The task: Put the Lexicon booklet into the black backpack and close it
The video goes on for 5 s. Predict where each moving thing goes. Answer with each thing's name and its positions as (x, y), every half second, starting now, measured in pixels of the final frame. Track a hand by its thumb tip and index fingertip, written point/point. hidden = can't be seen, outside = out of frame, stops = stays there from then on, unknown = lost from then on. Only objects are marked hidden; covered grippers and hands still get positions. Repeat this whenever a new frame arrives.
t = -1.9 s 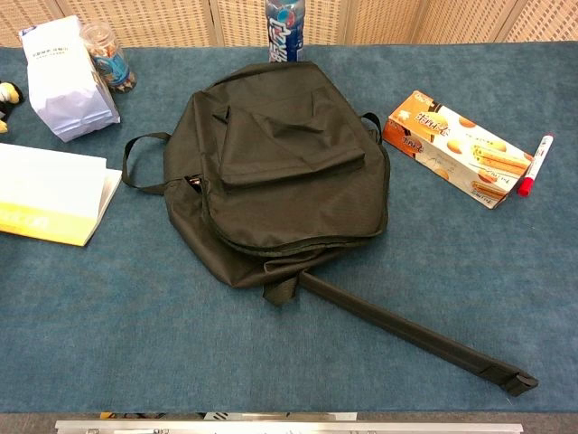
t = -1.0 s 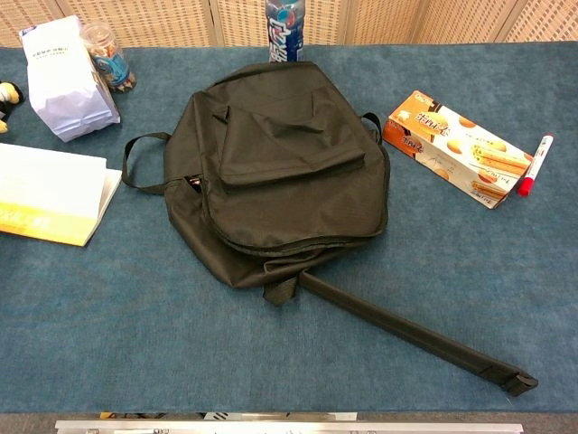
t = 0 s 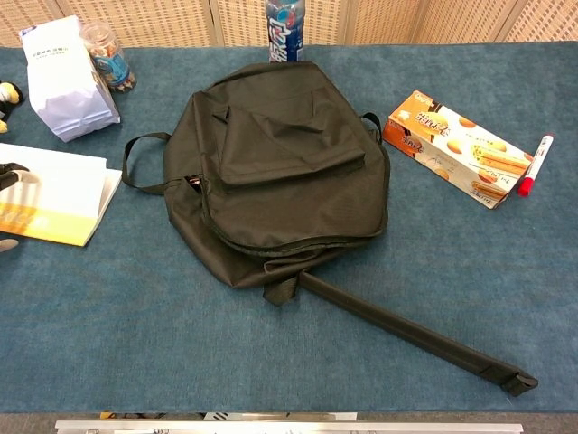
white and yellow Lexicon booklet: (44, 193) (46, 193) (48, 193) (51, 190) (55, 174) (59, 153) (60, 146) (58, 145) (53, 141) (39, 122) (34, 127)
left robot hand: (16, 242)/(37, 180) (20, 240)/(41, 180) (25, 237)/(46, 177) (31, 231)/(50, 176) (37, 205)/(50, 162) (39, 171)/(45, 144) (39, 161)/(42, 141) (37, 160)/(34, 149) (31, 152)/(26, 144) outside outside

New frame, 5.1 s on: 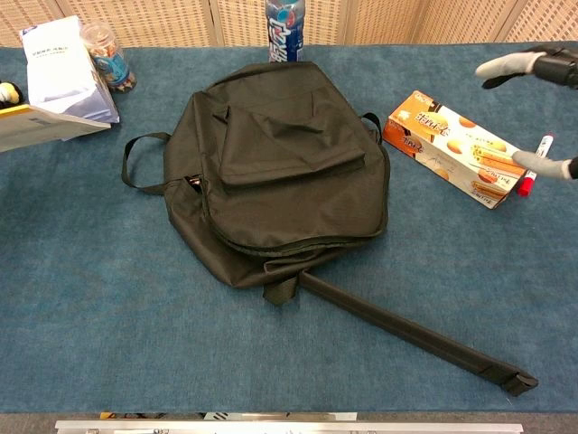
white and yellow Lexicon booklet: (33, 129) (50, 137) (59, 146) (56, 144) (53, 140) (53, 126) (56, 126) (72, 123) (98, 119) (125, 146) (161, 146)
black backpack: (276, 175) (276, 175) (276, 175) (274, 175) (272, 175) (281, 178) (268, 166) (227, 144) (221, 141) (219, 140) (214, 141)
left robot hand: outside outside outside outside outside outside outside (3, 134)/(0, 121) (19, 133)/(13, 122) (55, 154)/(51, 143) (93, 153)/(91, 142)
right robot hand: (514, 156)/(478, 72) (400, 229)/(350, 156) (335, 250)/(291, 193) (325, 206)/(292, 176) (311, 155)/(304, 139) (291, 108)/(293, 91) (267, 59)/(272, 43) (233, 14)/(241, 7) (214, 12)/(222, 0) (205, 12)/(214, 0) (198, 11)/(207, 0)

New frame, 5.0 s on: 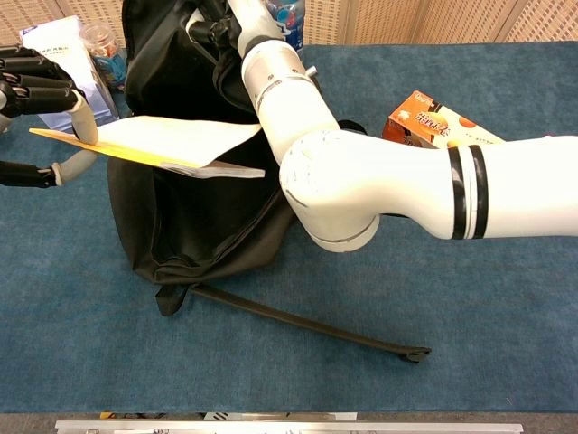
white and yellow Lexicon booklet: (161, 146) (182, 154) (203, 158) (182, 144) (176, 146) (190, 147) (203, 160) (206, 162) (199, 168) (201, 186) (205, 187)
black backpack: (214, 141) (211, 141) (211, 142) (209, 139) (204, 136) (202, 137) (201, 141) (204, 142) (200, 140) (201, 141) (205, 141)
left robot hand: (93, 153)/(91, 142) (126, 158)/(123, 147) (148, 159)/(145, 148) (126, 145)/(123, 135) (116, 146)/(112, 137) (135, 156)/(132, 146) (158, 168)/(154, 159) (165, 170)/(162, 161) (152, 176)/(150, 144) (119, 189)/(122, 90) (70, 192)/(66, 91)
right robot hand: (198, 11)/(207, 0) (203, 5)/(213, 0) (204, 3)/(214, 0) (207, 7)/(216, 0) (207, 9)/(216, 0) (202, 10)/(211, 0) (200, 12)/(209, 0) (199, 15)/(208, 0) (202, 14)/(211, 0) (210, 14)/(218, 0) (223, 16)/(231, 1)

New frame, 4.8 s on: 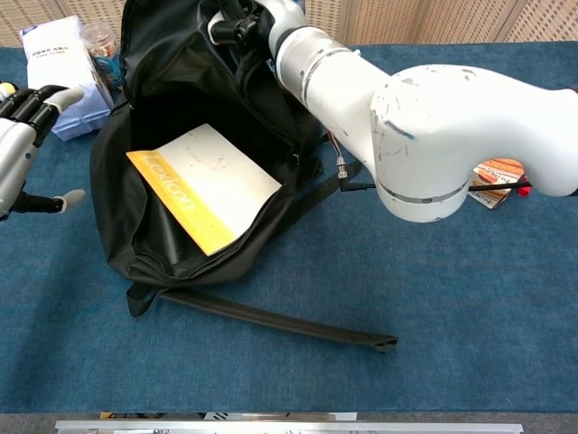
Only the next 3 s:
white and yellow Lexicon booklet: (204, 186) (207, 188) (231, 196) (251, 203) hidden hidden hidden
black backpack: (204, 141) (206, 142) (224, 160) (240, 177) (245, 190) stops
left robot hand: (83, 193)/(82, 92) (50, 191)/(42, 90) (32, 181)/(20, 79) (16, 174)/(2, 70) (10, 173)/(0, 69) outside outside
right robot hand: (220, 14)/(228, 0) (228, 19)/(235, 3) (240, 53)/(247, 32) (246, 103)/(245, 68) (238, 194)/(205, 110) (370, 90)/(348, 59) outside

